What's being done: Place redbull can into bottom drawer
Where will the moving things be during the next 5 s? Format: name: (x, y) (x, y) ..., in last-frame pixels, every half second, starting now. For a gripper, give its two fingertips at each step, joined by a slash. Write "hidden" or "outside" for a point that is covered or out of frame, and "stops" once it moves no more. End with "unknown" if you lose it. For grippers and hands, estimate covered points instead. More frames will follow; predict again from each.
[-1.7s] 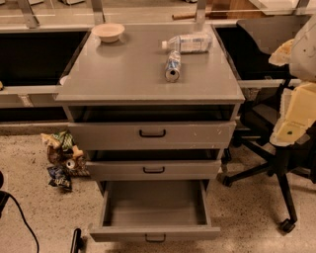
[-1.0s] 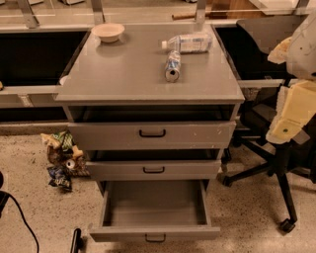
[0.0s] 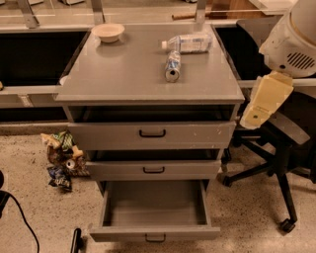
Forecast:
robot gripper with yellow fingers: (246, 126)/(260, 51) (232, 105)/(253, 47) (218, 85)/(246, 43) (208, 72)/(241, 41) (199, 63)/(236, 39) (186, 51)/(227, 38) (177, 47)/(222, 41) (169, 47)/(217, 46) (162, 51)/(208, 54) (157, 56)/(204, 60) (158, 60)/(198, 64)

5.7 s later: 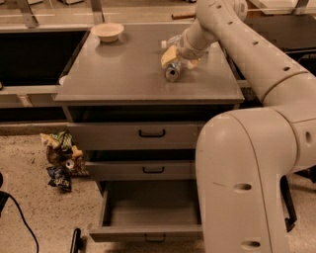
Red Bull can: (173, 66) (177, 65) (179, 64) (186, 54) (187, 50) (182, 52) (168, 63) (155, 77) (150, 88) (146, 103) (144, 132)
robot gripper with yellow fingers: (162, 65)/(191, 67) (168, 67)/(189, 66) (171, 67)/(189, 65) (177, 57)/(194, 54) (177, 53)/(193, 51) (172, 55)/(187, 52) (158, 68)/(174, 61) (145, 83)/(162, 73) (140, 96)/(157, 84) (136, 111)/(152, 98) (135, 140)/(150, 126)

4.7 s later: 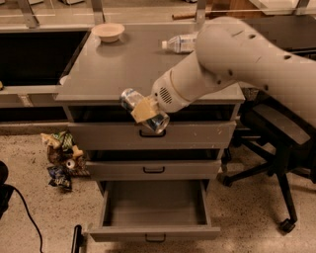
Red Bull can: (145, 111) (143, 141) (142, 169) (142, 173) (148, 187) (157, 198) (162, 205) (162, 204) (165, 199) stops
robot gripper with yellow fingers: (134, 119)/(151, 105) (135, 149)/(149, 136) (133, 177)/(147, 164) (134, 182)/(147, 169) (140, 195)/(153, 182) (149, 206)/(161, 194) (155, 212)/(166, 201) (156, 211)/(167, 200) (160, 207)/(169, 195) (163, 205)/(171, 194) (162, 205)/(170, 194)

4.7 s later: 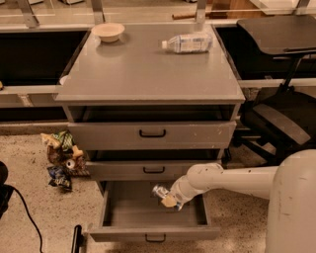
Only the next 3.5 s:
Red Bull can: (167, 197) (166, 198) (165, 201) (164, 205) (163, 208) (163, 212) (161, 217) (160, 220)
robot gripper with yellow fingers: (163, 204)/(171, 194) (162, 205)/(170, 195) (161, 207)/(169, 198) (160, 211)/(168, 201) (159, 214)/(167, 205) (159, 217)/(167, 208) (159, 222)/(167, 209) (159, 224)/(168, 208)

